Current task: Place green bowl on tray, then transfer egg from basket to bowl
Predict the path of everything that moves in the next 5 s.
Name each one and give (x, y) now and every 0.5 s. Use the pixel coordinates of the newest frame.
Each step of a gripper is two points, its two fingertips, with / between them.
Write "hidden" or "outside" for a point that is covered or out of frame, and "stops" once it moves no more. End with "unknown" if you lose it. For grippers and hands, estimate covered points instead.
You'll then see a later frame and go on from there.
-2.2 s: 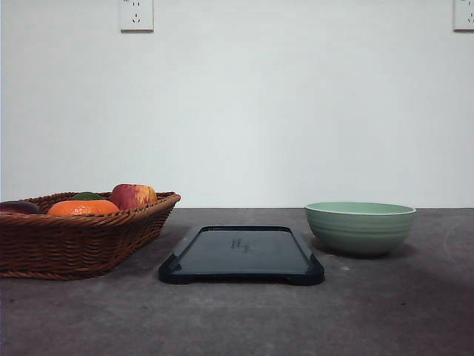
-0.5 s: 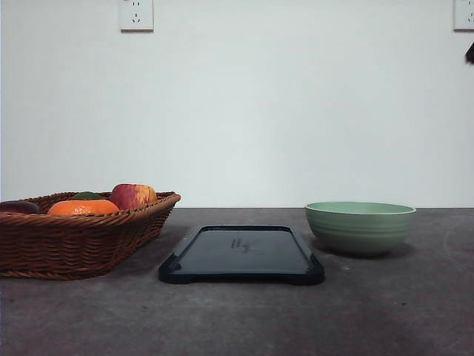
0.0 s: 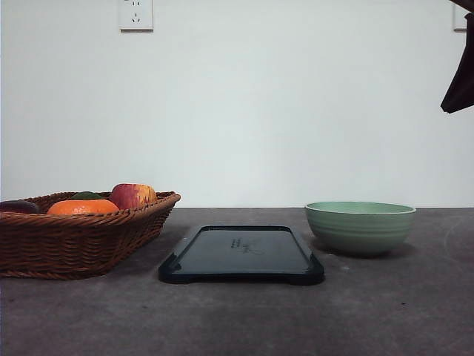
green bowl: (360, 228) (360, 228) (360, 228) (360, 228) (360, 228) (360, 228) (359, 208) (340, 171) (289, 181) (251, 204) (241, 220)
robot's left gripper: outside (2, 72)/(22, 65) (0, 73)/(25, 63) (0, 73)/(25, 63) (0, 73)/(25, 63) (5, 68)/(30, 58) (5, 68)/(30, 58) (5, 68)/(30, 58) (5, 68)/(30, 58) (3, 71)/(27, 60) (2, 71)/(27, 61)
robot's right gripper: (441, 109)/(442, 110) (422, 108)/(441, 117) (426, 108)/(454, 120) (407, 152)/(434, 160) (398, 189)/(423, 193) (402, 220)/(414, 222) (407, 222)/(407, 222) (384, 162)/(384, 162) (305, 154)/(305, 154) (284, 192)/(284, 192) (279, 213)/(279, 213)

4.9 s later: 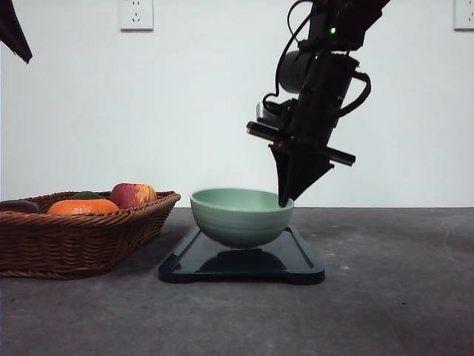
robot's left gripper: (3, 71)/(27, 60) (2, 71)/(27, 61) (2, 71)/(27, 61) outside/(25, 63) outside/(19, 69) outside/(23, 90) (42, 164)/(72, 154) (77, 188)/(104, 183) (82, 204)/(109, 201) (83, 233)/(109, 230) (91, 231)/(101, 230)
robot's right gripper: (279, 209)/(279, 209) (274, 212)/(283, 214) (270, 169)/(279, 171) (276, 145)/(285, 149) (356, 167)/(366, 170) (447, 149)/(459, 153) (458, 132)/(470, 136) (458, 132)/(470, 136) (461, 133)/outside stops

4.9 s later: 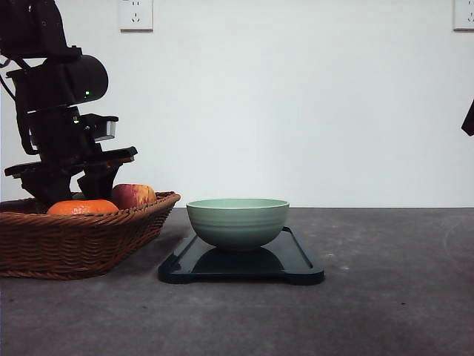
brown egg: hidden hidden (90, 141) (181, 92) (232, 116) (239, 179) (236, 208) hidden hidden hidden hidden
robot's left gripper: (91, 231)/(101, 230) (84, 228)/(94, 227) (99, 145)/(108, 143) (194, 83)/(201, 78) (244, 124)/(252, 121) (250, 186)/(258, 185) (247, 221)/(255, 221) (244, 225)/(260, 225) (244, 224)/(260, 224) (243, 229)/(259, 229) (237, 232)/(261, 233)
robot's right gripper: (462, 133)/outside (462, 133)/outside (462, 133)/outside (462, 133)/outside (462, 133)/outside (462, 133)/outside (462, 133)/outside (466, 137)/outside (466, 137)/outside (470, 141)/outside (473, 144)/outside

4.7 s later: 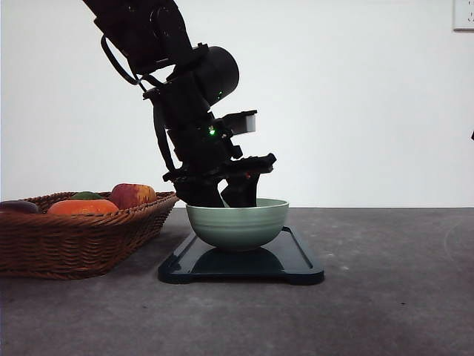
robot's left gripper: (241, 232)/(257, 232) (237, 228)/(261, 229) (241, 163)/(263, 155) (176, 125)/(199, 113) (37, 124)/(65, 108) outside outside outside outside outside outside
robot's right gripper: (472, 143)/outside outside outside outside (446, 136)/(469, 144) (414, 150)/(435, 159) (425, 159)/(426, 159) (424, 158)/(425, 158) (424, 157)/(425, 158) (424, 157)/(425, 158) (429, 157)/(430, 157)

